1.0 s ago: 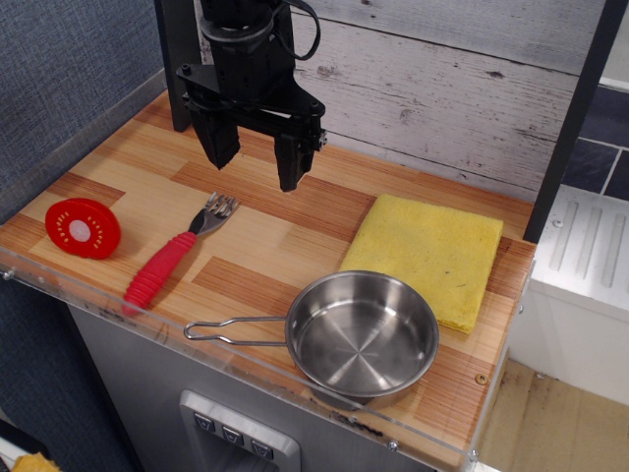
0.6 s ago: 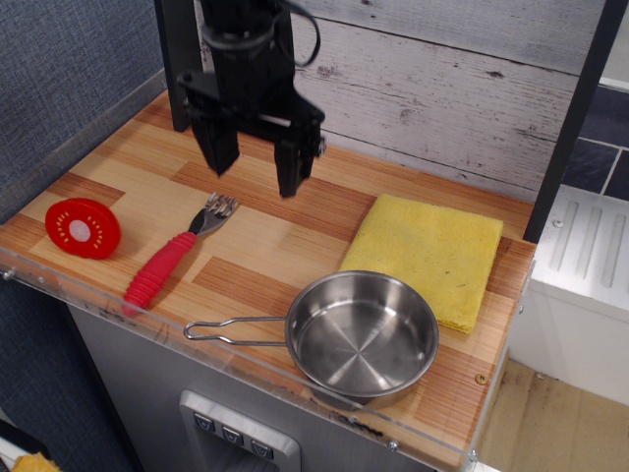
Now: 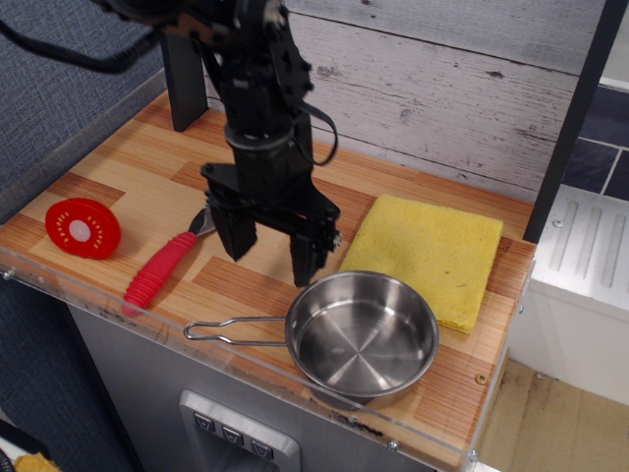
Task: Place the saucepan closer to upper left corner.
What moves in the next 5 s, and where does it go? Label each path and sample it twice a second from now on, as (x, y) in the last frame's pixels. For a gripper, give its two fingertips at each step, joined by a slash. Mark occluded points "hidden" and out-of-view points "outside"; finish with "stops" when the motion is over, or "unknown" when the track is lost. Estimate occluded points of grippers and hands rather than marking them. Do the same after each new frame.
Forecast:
steel saucepan: (357, 338) (357, 338) (358, 337) (369, 315) (348, 242) (279, 138) (236, 137) (197, 129) (186, 142) (184, 153) (184, 155)
black robot gripper: (239, 258)/(304, 284) (272, 285)/(328, 314) (289, 303)/(317, 320) (304, 289)/(316, 296) (284, 218)/(295, 225) (224, 119)/(235, 125) (185, 117)/(196, 123) (143, 117)/(154, 122) (133, 124)/(144, 129) (121, 135)/(170, 148) (139, 80)/(209, 95)

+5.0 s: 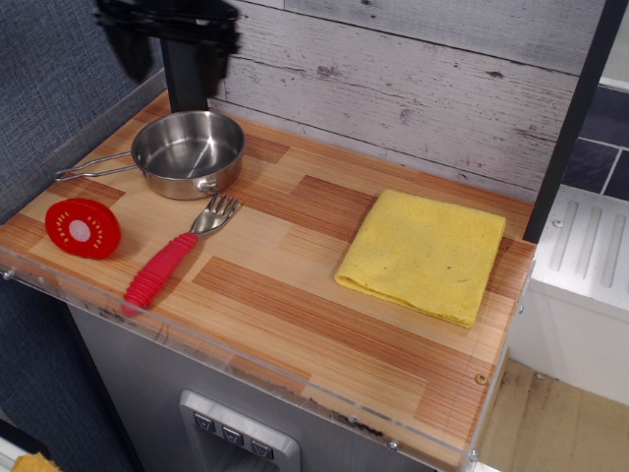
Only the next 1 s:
black robot gripper: (139, 80)/(209, 95) (220, 115)/(292, 127) (227, 127)/(297, 142)

